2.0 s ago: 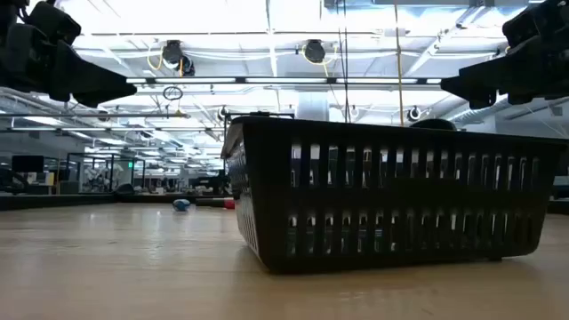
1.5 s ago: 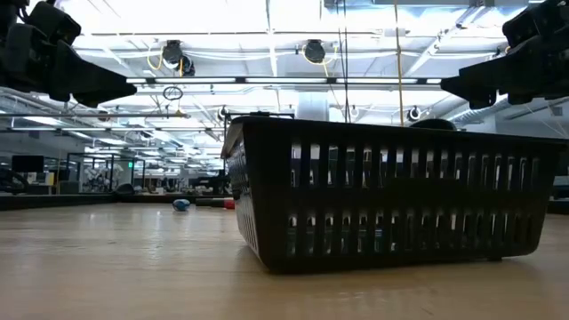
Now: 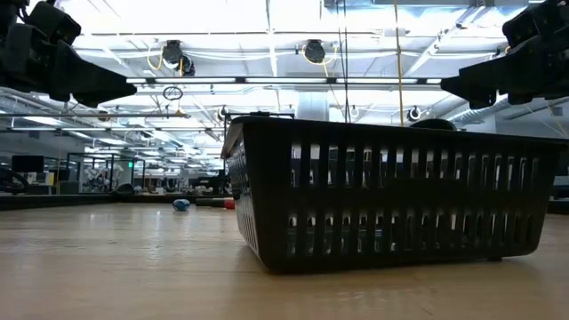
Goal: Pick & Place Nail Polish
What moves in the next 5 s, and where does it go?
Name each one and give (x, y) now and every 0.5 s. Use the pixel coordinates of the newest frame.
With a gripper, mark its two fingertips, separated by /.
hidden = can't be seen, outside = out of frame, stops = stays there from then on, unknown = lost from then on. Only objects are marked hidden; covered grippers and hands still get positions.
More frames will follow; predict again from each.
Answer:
robot's right gripper: (461, 90)/(445, 96) (461, 90)/(445, 97) (461, 90)/(445, 97) (459, 80)/(444, 87) (461, 17)/(446, 38) (436, 72)/(443, 81) (431, 80)/(438, 92) (391, 140)/(401, 138) (374, 188)/(383, 185) (375, 211)/(381, 206) (381, 221)/(387, 218)

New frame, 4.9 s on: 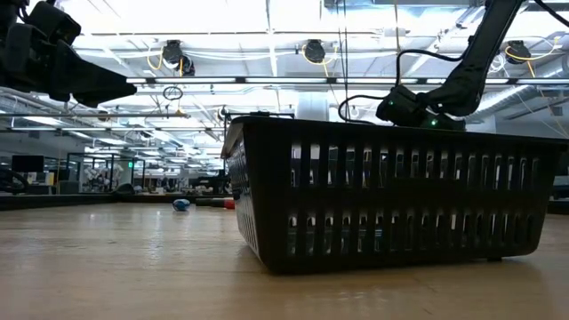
robot's right gripper: (378, 218)/(384, 215) (383, 222)/(388, 220) (380, 218)/(384, 218) (377, 216)/(384, 216) (370, 210)/(380, 208) (371, 209)/(377, 207) (370, 212)/(372, 211) (366, 207)/(368, 207) (350, 173)/(351, 172) (341, 166)/(342, 166) (330, 149)/(329, 150)

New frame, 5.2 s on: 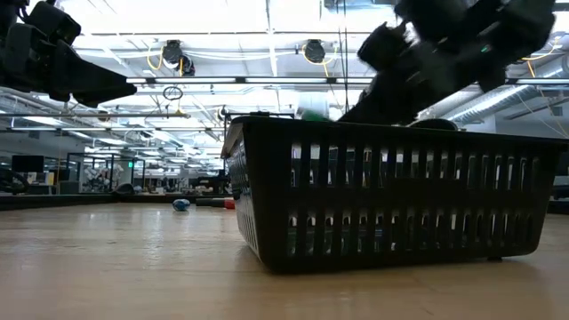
bright green nail polish bottle: (320, 120) (386, 30) (327, 56) (336, 90) (344, 118) (351, 122) (356, 125) (364, 146) (384, 197) (403, 228) (423, 230)
robot's right gripper: (333, 129)/(331, 131) (405, 51)/(395, 59) (349, 83)/(342, 89) (354, 115)/(347, 121) (372, 136)/(365, 141) (382, 143)/(374, 148) (383, 145)/(375, 150) (383, 145)/(375, 150) (378, 135)/(360, 149) (366, 70)/(347, 88) (344, 125)/(345, 124)

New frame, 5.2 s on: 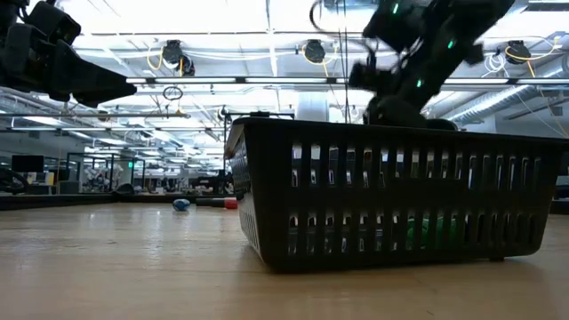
dark green nail polish bottle: hidden hidden hidden hidden hidden hidden hidden hidden (325, 83) (324, 147) (330, 176)
robot's right gripper: (352, 166)/(352, 163) (371, 198)/(371, 196) (371, 205)/(371, 204) (375, 235)/(375, 234) (377, 238)/(377, 237) (356, 191)/(354, 191) (352, 142)/(345, 146) (342, 72)/(331, 81) (321, 89)/(308, 98) (328, 141)/(311, 147) (329, 149)/(314, 154)

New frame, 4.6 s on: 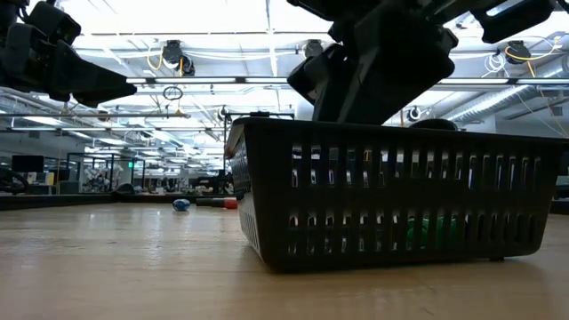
black slotted plastic basket: (395, 193) (395, 193) (388, 193) (382, 194) stops
dark green nail polish bottle: (325, 162) (331, 180) (349, 207) (361, 227) stops
robot's right gripper: (329, 141)/(312, 147) (327, 158)/(314, 162) (333, 187)/(321, 190) (337, 186)/(319, 191) (334, 153)/(317, 162) (318, 85)/(313, 90) (319, 131)/(325, 130) (321, 171)/(333, 173) (322, 205)/(335, 203) (327, 211)/(339, 210) (333, 212)/(335, 211)

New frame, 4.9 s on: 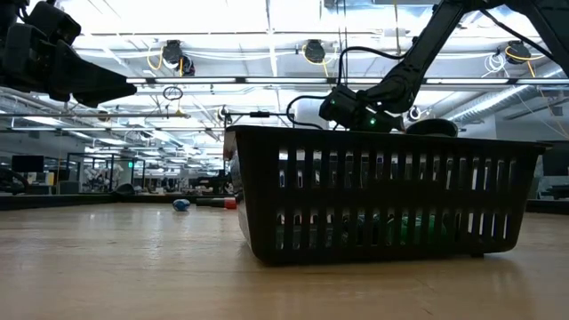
turquoise nail polish bottle: hidden hidden hidden hidden (386, 91) hidden hidden hidden hidden hidden (382, 37)
robot's right gripper: (332, 212)/(336, 211) (335, 169)/(337, 169) (382, 152)/(382, 149) (394, 111)/(395, 107) (393, 99)/(395, 96) (383, 96)/(384, 94) (373, 77)/(372, 80) outside outside outside outside

